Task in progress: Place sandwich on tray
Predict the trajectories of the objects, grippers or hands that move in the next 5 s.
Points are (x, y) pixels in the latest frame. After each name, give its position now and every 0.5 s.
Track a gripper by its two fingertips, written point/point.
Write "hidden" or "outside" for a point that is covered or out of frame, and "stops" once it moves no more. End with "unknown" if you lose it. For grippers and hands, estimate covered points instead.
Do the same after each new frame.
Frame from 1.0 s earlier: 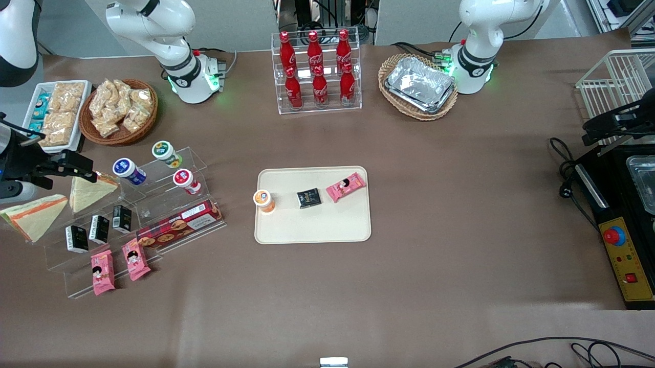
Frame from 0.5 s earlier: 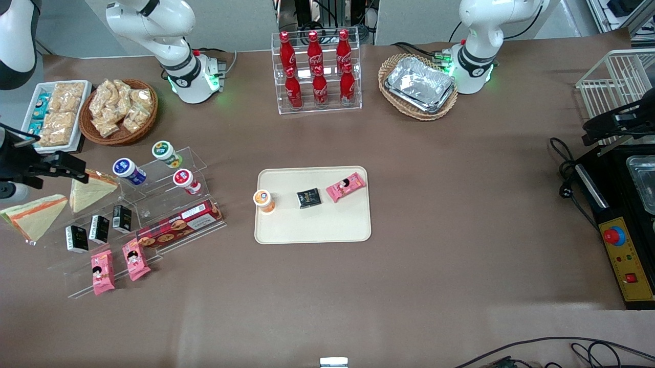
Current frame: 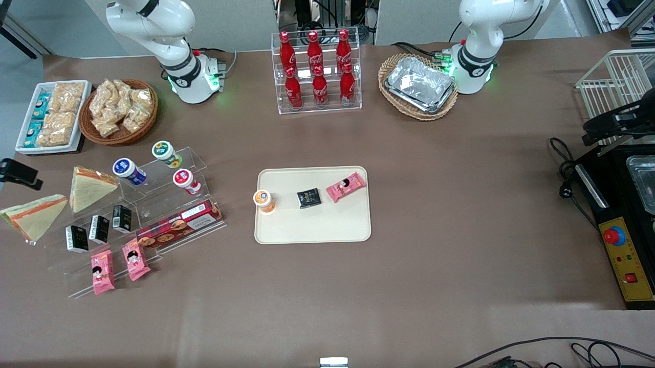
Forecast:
wrapped triangular sandwich: (36, 217) (36, 217) (36, 217) (36, 217) (36, 217) (36, 217) (36, 217) (35, 216) (33, 215) (47, 213) (77, 210)
black two-finger gripper: (42, 186)/(2, 184) (12, 189)/(0, 184) outside outside (18, 223)/(10, 221) (30, 221)/(23, 220) (37, 220)/(31, 220) (34, 219)/(28, 218) (29, 217)/(24, 217) (38, 216)/(32, 216) (66, 215)/(56, 217)

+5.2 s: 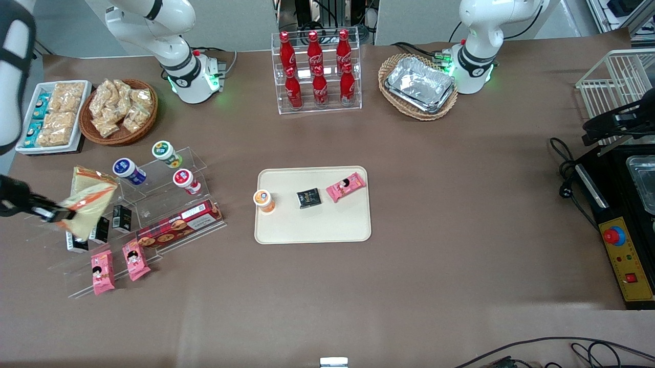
wrapped triangular sandwich: (87, 209) (159, 201) (231, 194) (274, 197) (298, 206) (308, 210) (311, 212) stops
black two-finger gripper: (75, 215)/(63, 218) (148, 210)/(140, 207) (222, 204)/(216, 196) (266, 207)/(263, 196) (291, 213)/(290, 201) (303, 219)/(303, 204) (308, 224)/(308, 204) (312, 227)/(307, 205) (302, 218)/(265, 209) (263, 201)/(214, 206) (211, 189)/(155, 209)

